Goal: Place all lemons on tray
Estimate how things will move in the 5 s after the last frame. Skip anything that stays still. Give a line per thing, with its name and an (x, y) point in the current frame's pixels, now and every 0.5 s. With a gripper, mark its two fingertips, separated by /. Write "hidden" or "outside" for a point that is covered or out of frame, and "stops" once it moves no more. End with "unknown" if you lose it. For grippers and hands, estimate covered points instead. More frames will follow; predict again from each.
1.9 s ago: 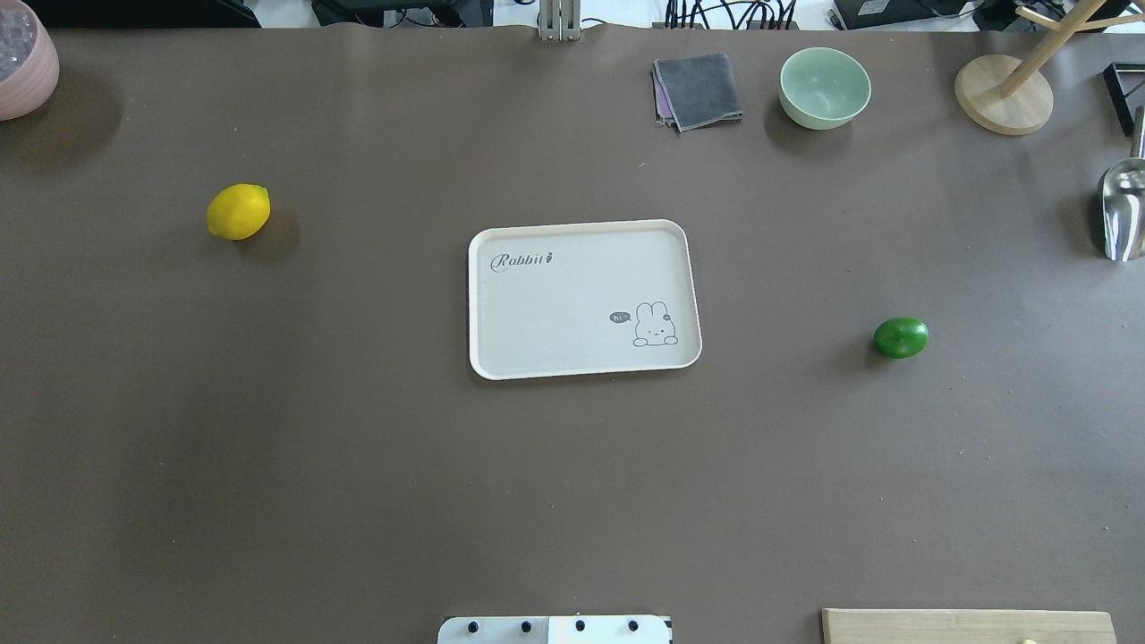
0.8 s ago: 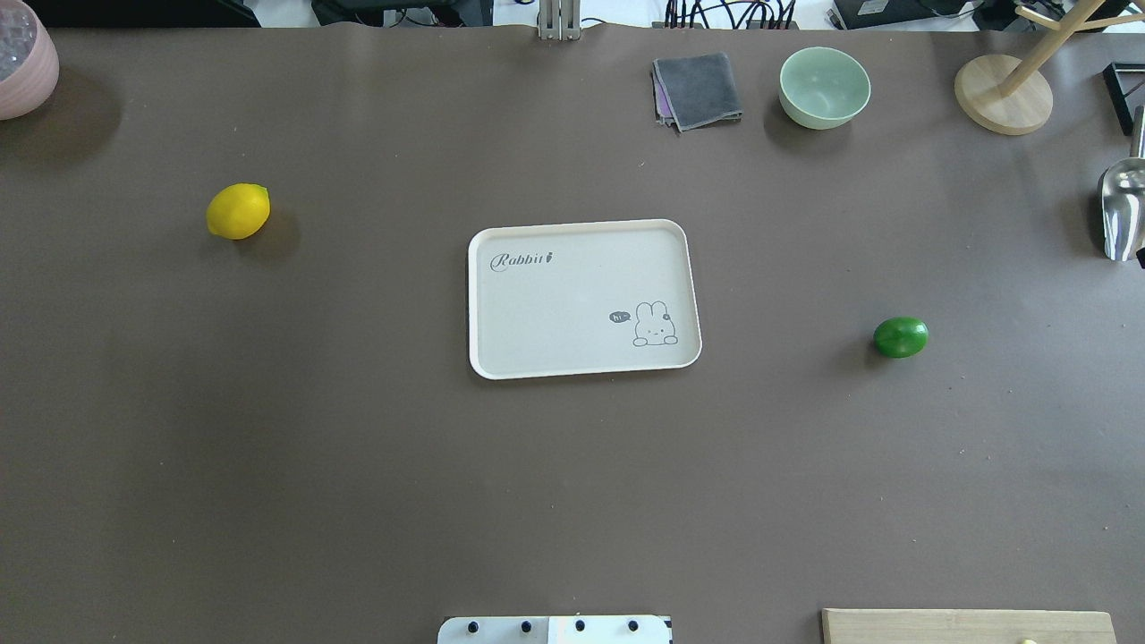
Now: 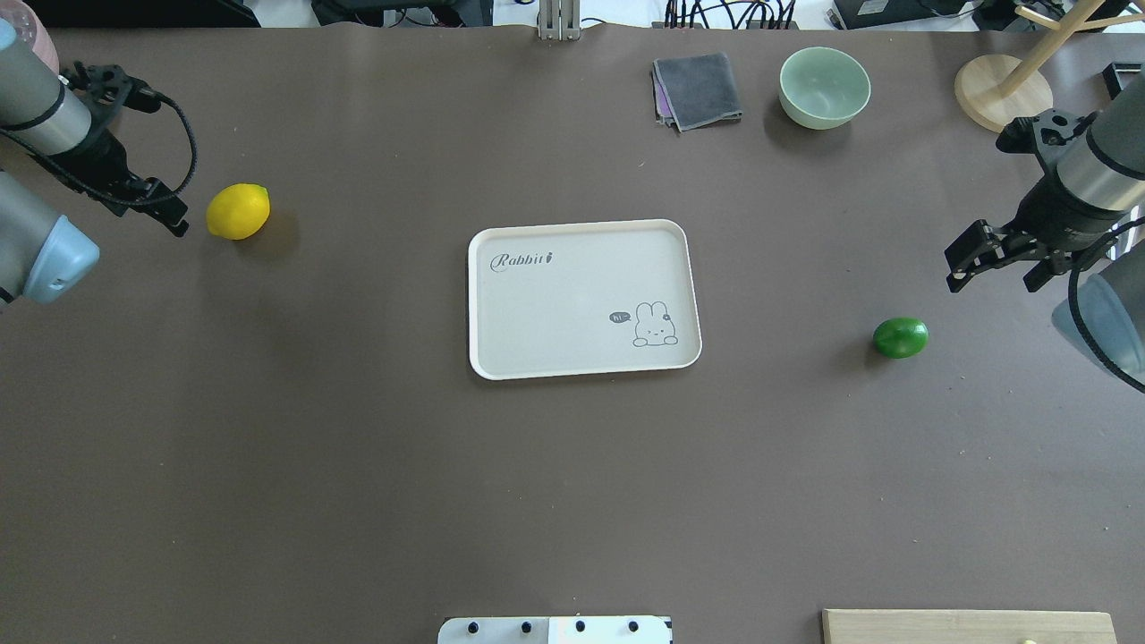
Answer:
yellow lemon: (238, 211) (238, 211) (238, 211) (238, 211) (238, 211) (242, 211) (284, 230) (351, 262) (437, 277) (500, 283) (503, 286)
robot's left gripper: (124, 209)/(179, 229) (175, 210)/(222, 234) (201, 209)/(245, 237) (211, 199)/(255, 229) (206, 194)/(252, 226) (224, 213)/(257, 236) (246, 210)/(282, 226) (330, 265)/(371, 265) (436, 299)/(477, 287) (490, 299)/(531, 280) (483, 310)/(538, 281)

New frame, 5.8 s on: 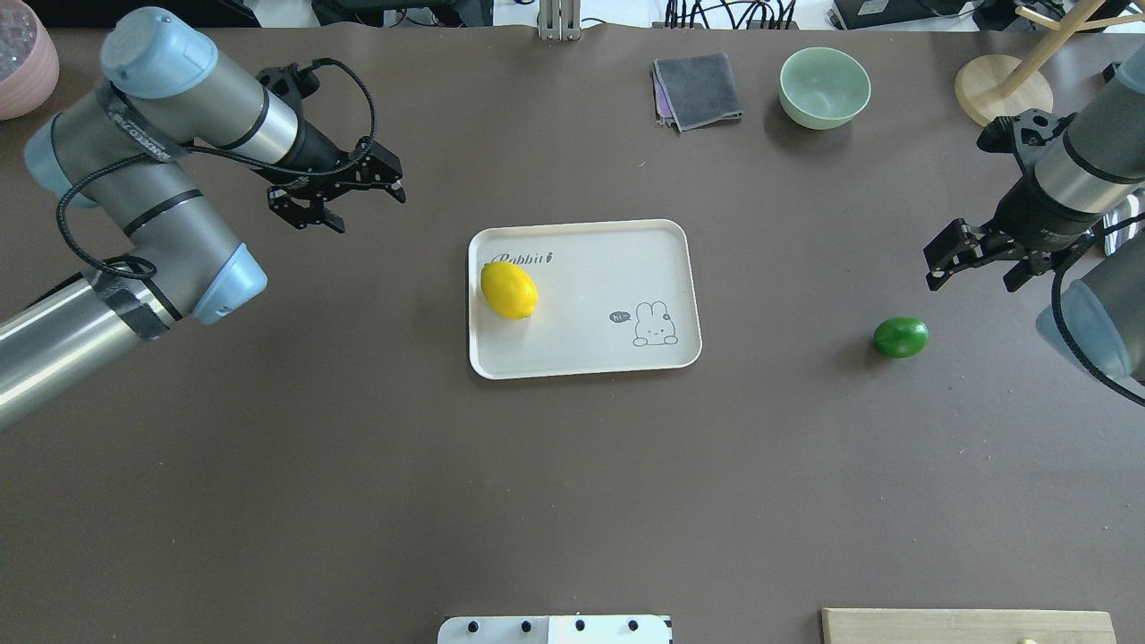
green lime: (900, 336) (900, 336) (900, 336) (900, 336) (900, 336) (900, 336) (900, 336) (897, 338) (893, 340) (828, 322) (743, 327)
robot's left gripper: (343, 226)/(399, 200) (208, 187)/(267, 178) (129, 164)/(190, 169) (124, 165)/(185, 170) stops
robot's right gripper: (932, 288)/(1005, 288) (920, 297)/(996, 296) (910, 301)/(984, 330) (906, 293)/(967, 338) (906, 290)/(956, 341) (892, 302)/(937, 355) (875, 320)/(920, 372) (875, 326)/(919, 376) (875, 333)/(902, 364) (808, 315)/(837, 345) (712, 324)/(747, 346)

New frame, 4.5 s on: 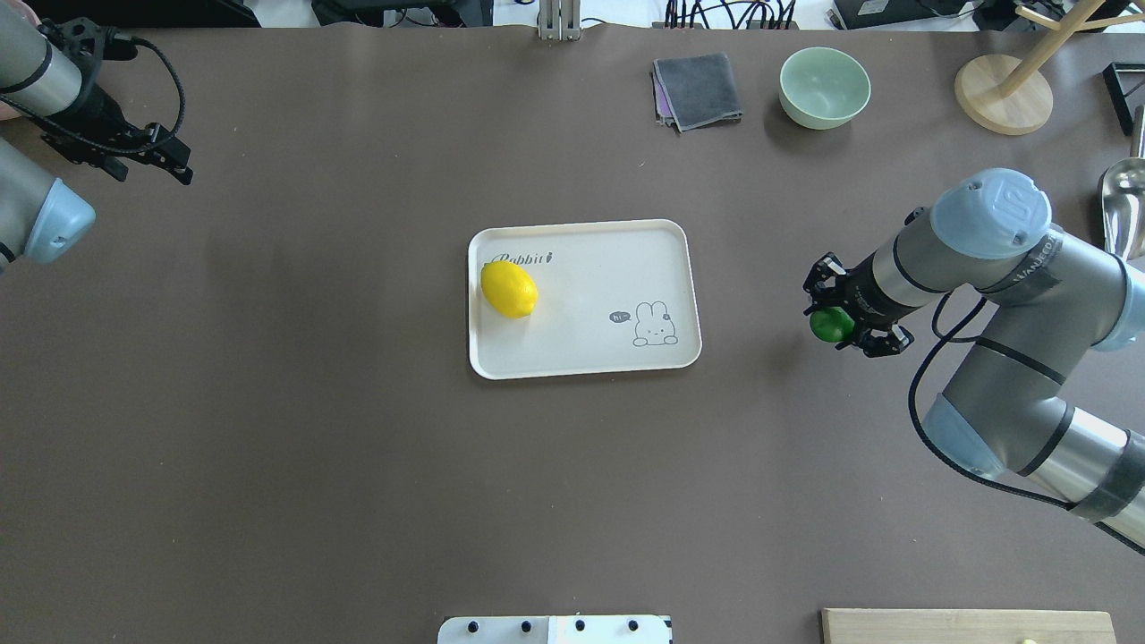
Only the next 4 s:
green lime: (836, 322) (749, 325) (696, 334) (675, 330) stops
robot's left gripper: (125, 173)/(185, 178) (124, 174)/(185, 178) (123, 174)/(184, 179) (123, 173)/(184, 178) (114, 167)/(175, 173) outside/(59, 134) outside outside outside
robot's right gripper: (814, 317)/(843, 346) (718, 322)/(753, 345) (668, 339)/(705, 354) (655, 329)/(698, 345) (688, 280)/(749, 304) (861, 203)/(926, 219) (1106, 202)/outside outside outside

